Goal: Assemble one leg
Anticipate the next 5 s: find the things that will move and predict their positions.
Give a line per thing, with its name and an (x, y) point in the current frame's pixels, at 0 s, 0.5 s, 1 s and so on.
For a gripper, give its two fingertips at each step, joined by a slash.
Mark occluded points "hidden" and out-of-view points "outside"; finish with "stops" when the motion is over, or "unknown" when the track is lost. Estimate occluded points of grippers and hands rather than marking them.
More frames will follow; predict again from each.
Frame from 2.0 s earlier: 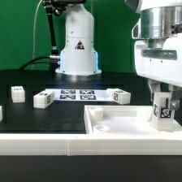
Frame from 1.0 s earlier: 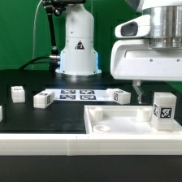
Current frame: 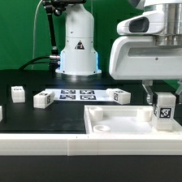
white tagged table leg: (164, 111) (163, 112) (162, 112) (163, 112) (164, 113) (164, 113) (164, 113) (163, 113) (159, 112) (159, 112) (162, 113)
gripper: (156, 104)/(173, 103) (155, 103)/(172, 104) (156, 103)/(171, 106) (159, 103)/(168, 106) (153, 101)/(173, 108) (145, 101)/(180, 106) (144, 105)/(180, 106) (147, 106)/(173, 106) (152, 105)/(168, 106) (152, 104)/(167, 106) (158, 105)/(167, 109)

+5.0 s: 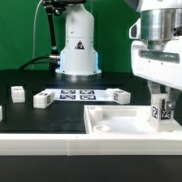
gripper: (158, 105)/(167, 109) (160, 105)/(165, 109) (149, 103)/(173, 111) (147, 105)/outside (149, 106)/outside (147, 106)/(180, 108) (156, 106)/(172, 107) (157, 106)/(173, 108) (157, 106)/(170, 109) (160, 105)/(167, 109) (157, 104)/(169, 111)

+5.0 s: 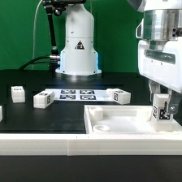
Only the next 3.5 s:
white tagged table leg: (163, 113) (163, 113) (163, 113) (163, 113) (160, 113) (159, 113) (157, 113) (155, 113)
white square tabletop: (133, 122) (133, 122) (133, 122) (133, 122) (131, 121) (130, 121) (129, 121) (128, 121)
gripper: (157, 104)/(169, 111) (153, 103)/(180, 111) (150, 105)/outside (148, 107)/outside (148, 108)/(173, 108) (152, 108)/(167, 108) (149, 107)/(165, 109) (140, 107)/(173, 111)

